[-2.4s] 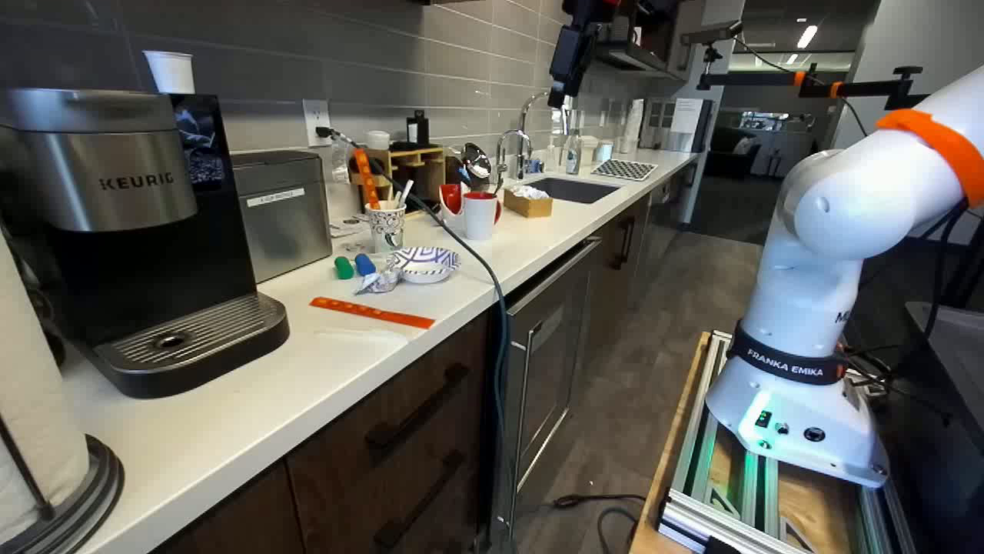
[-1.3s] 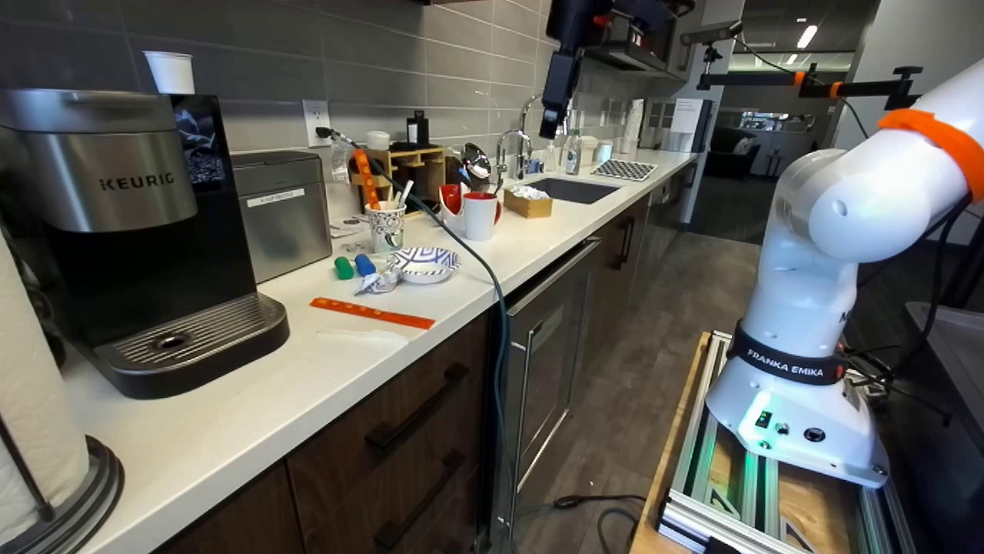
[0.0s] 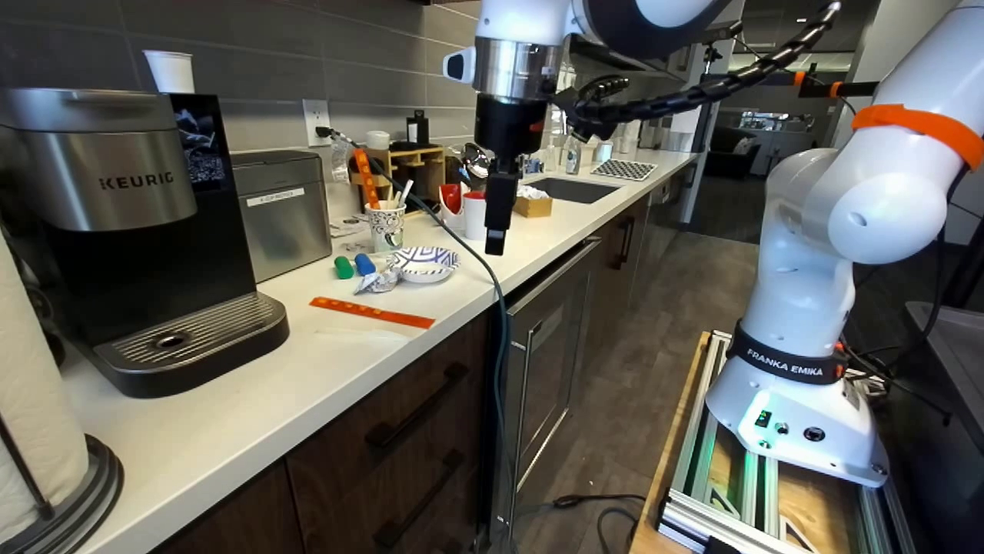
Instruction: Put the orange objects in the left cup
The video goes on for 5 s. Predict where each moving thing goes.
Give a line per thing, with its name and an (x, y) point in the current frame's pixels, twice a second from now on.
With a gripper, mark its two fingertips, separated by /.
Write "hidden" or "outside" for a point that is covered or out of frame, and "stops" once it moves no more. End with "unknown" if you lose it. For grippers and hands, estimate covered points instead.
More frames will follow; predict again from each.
gripper: (499, 221)/(496, 252) (430, 264)/(427, 305) (386, 277)/(368, 320) (367, 272)/(346, 310) (355, 296)/(345, 333) (354, 296)/(345, 333) (341, 298)/(330, 334) (333, 301)/(321, 336) (336, 289)/(322, 321) (349, 294)/(332, 324) (354, 300)/(339, 322)

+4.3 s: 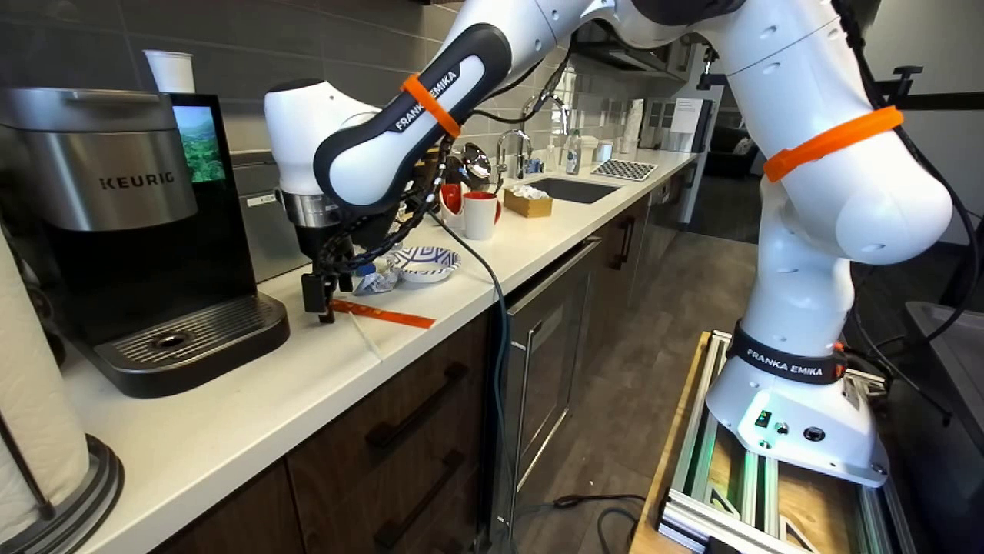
long orange packet: (371, 312) (372, 310) (373, 308) (361, 259) (346, 202) (347, 158) (361, 128) (368, 122) (382, 152) (384, 171) (380, 185)
gripper: (345, 291)/(330, 322) (355, 300)/(337, 327) (347, 304)/(340, 314) (335, 296)/(333, 298) (302, 214)/(300, 215) (327, 127)/(324, 126) (335, 106)/(333, 106) (351, 85)/(348, 84) (381, 116)/(378, 116) (368, 107)/(365, 106) (372, 114)/(369, 114)

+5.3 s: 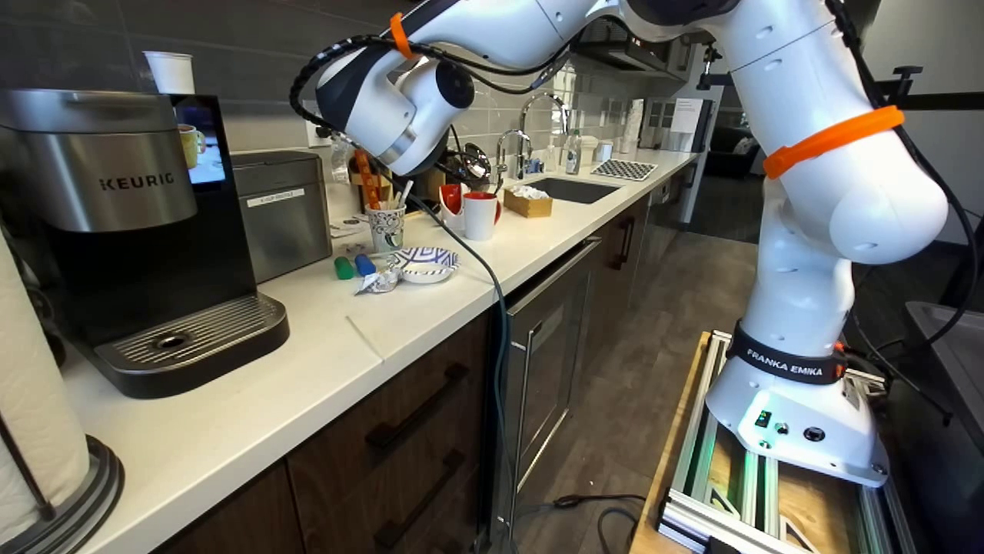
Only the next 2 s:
gripper: (369, 123)/(366, 123) (385, 122)/(362, 122) (388, 98)/(345, 95) (388, 100)/(347, 99) (372, 162)/(338, 162)

